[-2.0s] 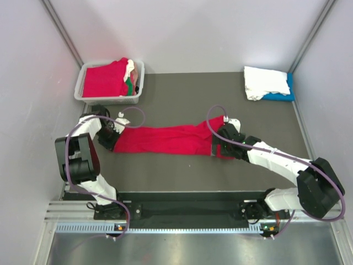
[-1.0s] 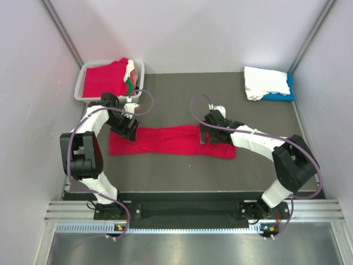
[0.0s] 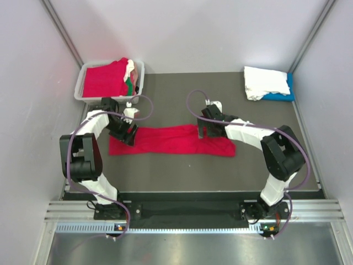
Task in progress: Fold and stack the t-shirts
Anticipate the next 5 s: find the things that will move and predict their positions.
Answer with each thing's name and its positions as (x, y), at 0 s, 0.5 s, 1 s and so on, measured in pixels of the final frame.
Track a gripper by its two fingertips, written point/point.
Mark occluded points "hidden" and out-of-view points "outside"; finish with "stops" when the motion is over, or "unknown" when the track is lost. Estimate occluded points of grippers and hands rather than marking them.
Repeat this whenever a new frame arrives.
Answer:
robot's left gripper: (123, 139)/(133, 145) (122, 141)/(132, 147) (122, 140)/(132, 147) (121, 139)/(132, 146) (122, 129)/(132, 135) (121, 132)/(131, 139) (120, 135)/(130, 141) (119, 133)/(129, 140) (118, 125)/(130, 132) (119, 142)/(130, 149) (119, 147)/(129, 153)
robot's right gripper: (203, 134)/(221, 133) (203, 130)/(221, 128) (202, 108)/(220, 107) (196, 142)/(214, 138) (200, 157)/(219, 155) (201, 159)/(219, 157) (203, 149)/(222, 148) (201, 150)/(219, 148) (190, 148)/(209, 145) (199, 142)/(217, 141) (198, 142)/(216, 140)

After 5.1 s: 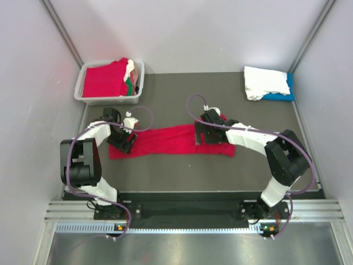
red t-shirt: (175, 140) (175, 139) (175, 137) (175, 135) (174, 135) (175, 134) (176, 134) (178, 134) (181, 135) (184, 138) (186, 140)
robot's left gripper: (119, 147)/(129, 153) (119, 147)/(129, 154) (120, 150)/(129, 157) (128, 145)/(136, 154) (124, 145)/(133, 153) (125, 146)/(133, 153) (129, 145)/(136, 154) (139, 146)/(145, 156) (162, 164)/(166, 175) (174, 169)/(176, 180) (197, 168)/(198, 179)
robot's right gripper: (198, 142)/(216, 140) (199, 141)/(216, 140) (200, 128)/(217, 128) (200, 125)/(217, 125) (200, 125)/(217, 125) (200, 123)/(217, 123) (199, 119)/(215, 119) (197, 115)/(214, 115) (197, 114)/(214, 114) (192, 104)/(208, 105) (184, 102)/(199, 102)

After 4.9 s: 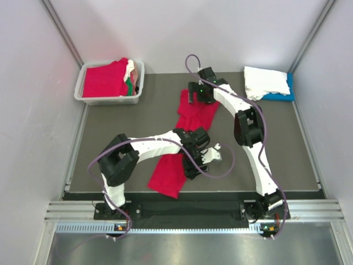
robot's left gripper: (191, 168)/(193, 180) (196, 154)/(198, 165) (159, 159)/(163, 169) (160, 159)/(164, 169) (165, 162)/(168, 172) (165, 162)/(168, 172) (167, 163)/(170, 172) (169, 162)/(172, 171) (168, 162)/(170, 171) (167, 161)/(169, 170) (164, 157)/(168, 166)
robot's right gripper: (188, 104)/(204, 104) (185, 106)/(201, 104) (194, 102)/(210, 99) (203, 132)/(220, 128) (198, 120)/(215, 117) (193, 112)/(210, 110) (186, 112)/(202, 111) (192, 119)/(209, 117) (196, 116)/(212, 114) (201, 121)/(218, 118) (196, 115)/(213, 113)

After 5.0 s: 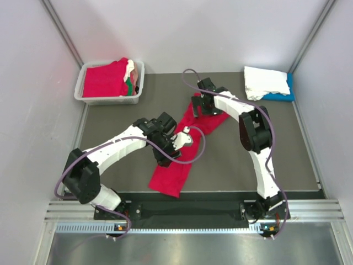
red t-shirt: (188, 141) (186, 138) (185, 136) (185, 136) (185, 136) (185, 136) (185, 136) (185, 136) (187, 132) (189, 128) (191, 127)
robot's left gripper: (165, 157)/(168, 167) (165, 157)/(169, 166) (169, 157)/(172, 165) (171, 154)/(174, 162) (168, 154)/(171, 162) (167, 153)/(170, 162) (166, 155)/(169, 163) (167, 153)/(170, 160) (169, 150)/(172, 157) (168, 150)/(172, 157) (150, 143)/(156, 149)
robot's right gripper: (197, 117)/(213, 115) (191, 104)/(206, 103) (188, 99)/(203, 99) (189, 105)/(205, 103) (186, 97)/(203, 92) (191, 119)/(207, 115) (189, 117)/(205, 113) (186, 118)/(202, 115) (187, 112)/(203, 110) (190, 102)/(206, 102) (194, 110)/(210, 108)

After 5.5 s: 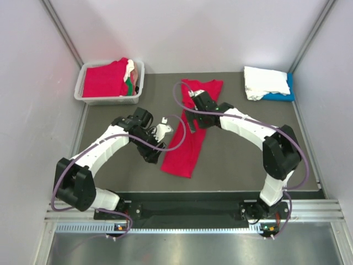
robot's left gripper: (152, 154)/(157, 163) (151, 156)/(157, 164) (156, 158)/(161, 165) (163, 161)/(168, 168) (164, 160)/(169, 166) (167, 163)/(169, 164) (167, 162)/(167, 162) (169, 147)/(169, 147) (170, 146)/(170, 146) (177, 155)/(177, 155) (173, 165)/(173, 165)
robot's right gripper: (193, 129)/(210, 122) (186, 167)/(203, 159) (184, 175)/(202, 169) (186, 175)/(204, 170) (186, 169)/(205, 165) (186, 166)/(205, 164) (186, 166)/(205, 163) (182, 164)/(201, 161) (187, 154)/(206, 150) (191, 153)/(210, 150) (204, 133)/(224, 131)

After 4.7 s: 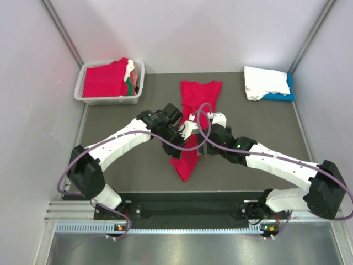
red t-shirt: (195, 125) (191, 134) (187, 141) stops
robot's left gripper: (179, 159)/(179, 159) (172, 166)/(176, 176) (170, 153)/(176, 166) (140, 131)/(151, 136) (137, 134)/(148, 140) (137, 136)/(148, 142) (134, 136)/(145, 142) (133, 136)/(144, 141) stops
robot's right gripper: (199, 146)/(218, 143) (204, 132)/(224, 131) (203, 130)/(222, 128) (189, 115)/(206, 112) (196, 110)/(212, 108) (196, 106)/(212, 105) (192, 106)/(209, 105) (186, 108)/(202, 106) (192, 95)/(210, 91) (192, 120)/(208, 114) (192, 105)/(209, 100)

